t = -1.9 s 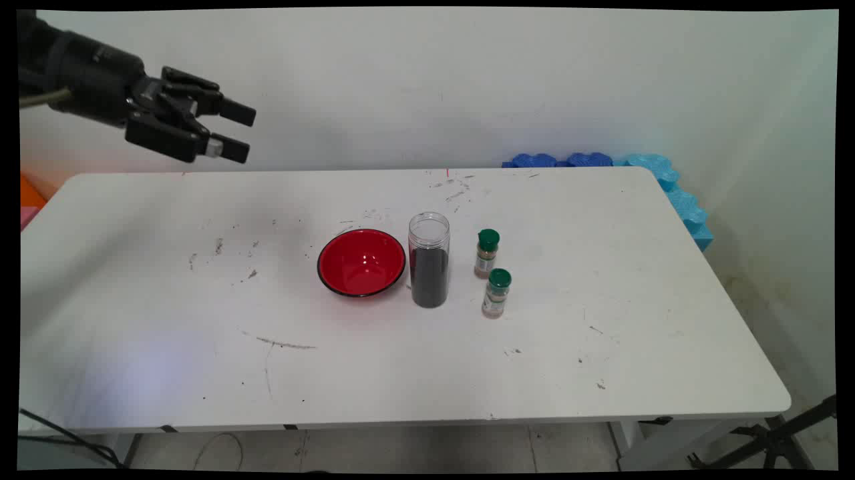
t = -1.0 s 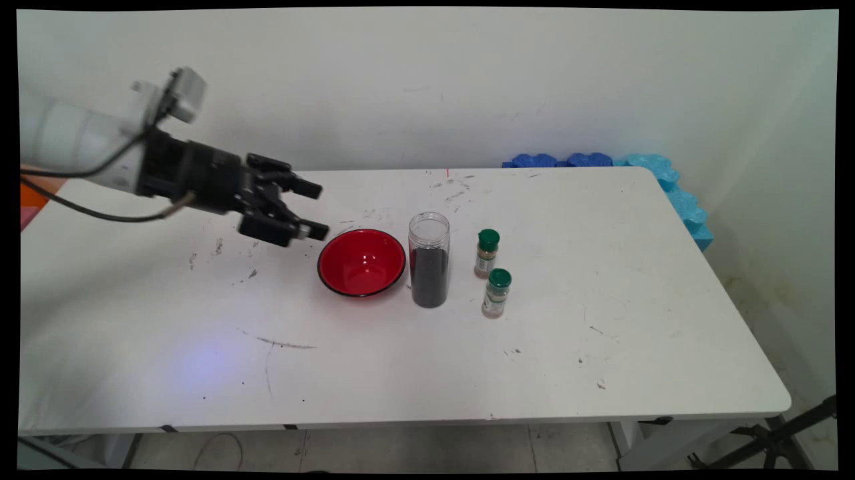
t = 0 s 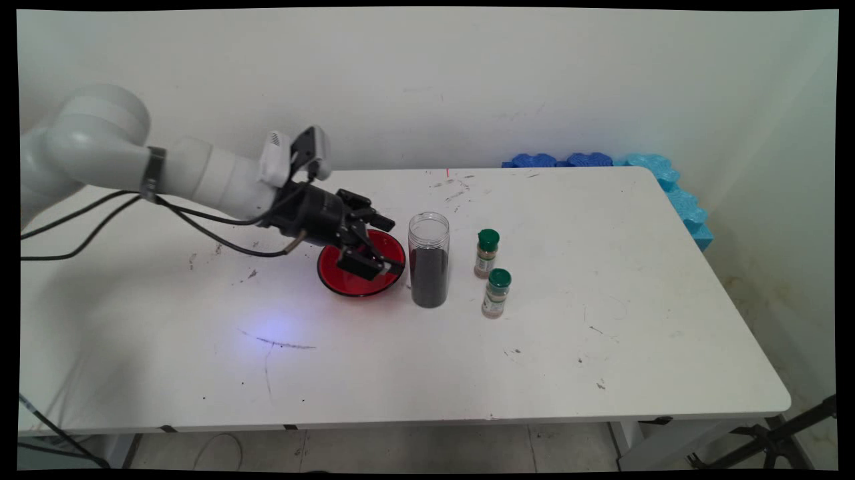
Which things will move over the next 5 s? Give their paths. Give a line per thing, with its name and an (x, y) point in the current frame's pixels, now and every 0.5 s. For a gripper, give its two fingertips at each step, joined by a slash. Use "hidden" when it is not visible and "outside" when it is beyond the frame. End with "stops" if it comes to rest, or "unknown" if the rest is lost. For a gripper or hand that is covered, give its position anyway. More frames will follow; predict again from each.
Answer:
clear jar with black granules: (429, 260) (429, 260) (429, 260) (430, 261) (425, 257) (412, 249) (382, 221) (349, 193) (333, 192) (324, 211) (324, 237)
black two-finger gripper: (403, 269)/(394, 225) (421, 273)/(412, 232) (431, 274)/(421, 236) (436, 272)/(427, 240) (431, 267)/(423, 238) (416, 259)/(411, 230) (382, 232)/(382, 201) (347, 203)/(352, 171) (331, 199)/(336, 169) (323, 218)/(326, 192) (328, 238)/(329, 223)

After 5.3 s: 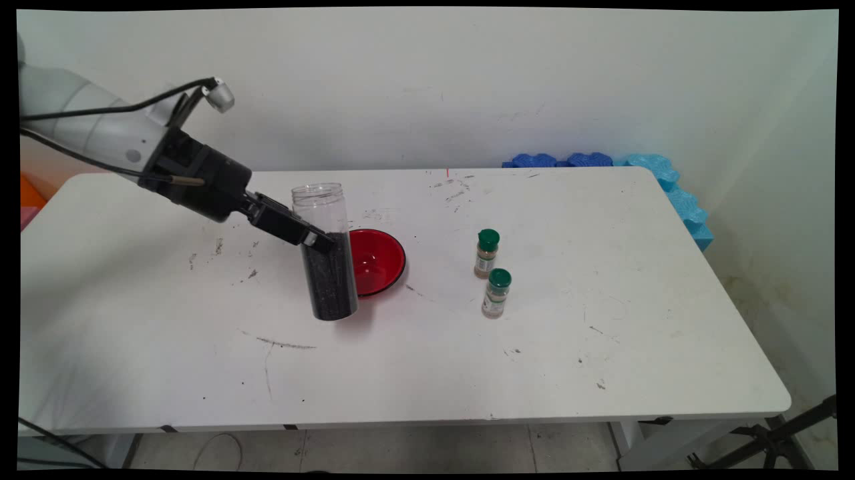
clear jar with black granules: (326, 251) (334, 254) (341, 256) (352, 261) (367, 263) (380, 258) (388, 248) (392, 242) (394, 235) (396, 228) (397, 222)
black two-finger gripper: (333, 248)/(333, 240) (339, 242)/(334, 250) (349, 241)/(335, 256) (360, 240)/(339, 261) (372, 236)/(348, 263) (383, 227)/(360, 259) (389, 218)/(368, 254) (392, 213)/(371, 251) (393, 208)/(375, 247) (394, 203)/(379, 244) (394, 198)/(381, 239)

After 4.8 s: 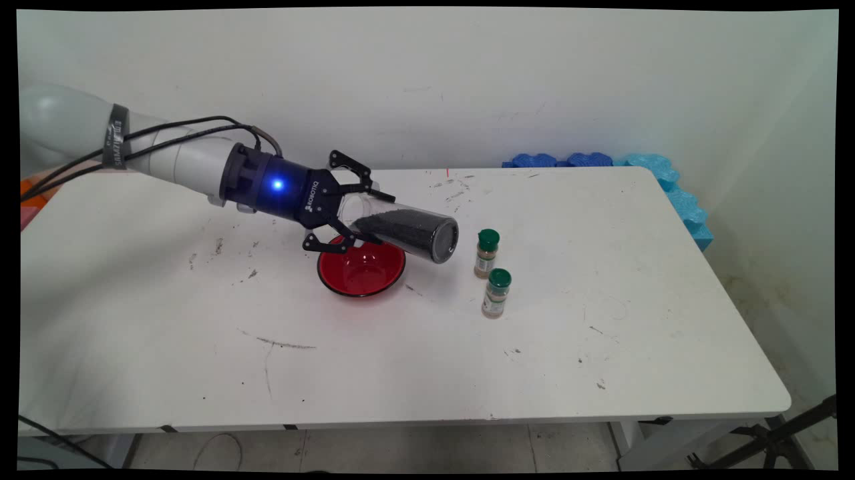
clear jar with black granules: (397, 224) (397, 218) (398, 212) stops
black two-finger gripper: (394, 200)/(381, 241) (393, 194)/(381, 236) (392, 188)/(382, 230) (391, 183)/(383, 226) (393, 180)/(385, 223) (394, 181)/(385, 224) (397, 180)/(387, 223) (398, 183)/(386, 224) (397, 184)/(382, 223) (400, 182)/(383, 215) (400, 186)/(387, 206)

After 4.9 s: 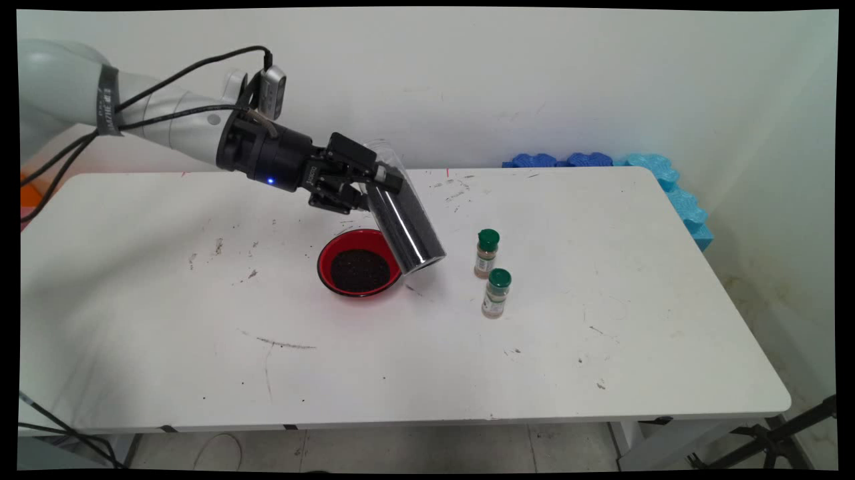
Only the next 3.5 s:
clear jar with black granules: (402, 207) (400, 207) (395, 208) (400, 200) (407, 195) (414, 202) (420, 225) (427, 236)
black two-finger gripper: (401, 184)/(386, 208) (399, 191)/(389, 201) (398, 208)/(394, 197) (402, 208)/(400, 186) (408, 208)/(406, 179) (416, 217)/(412, 187) (424, 238)/(419, 210) (433, 248)/(426, 221)

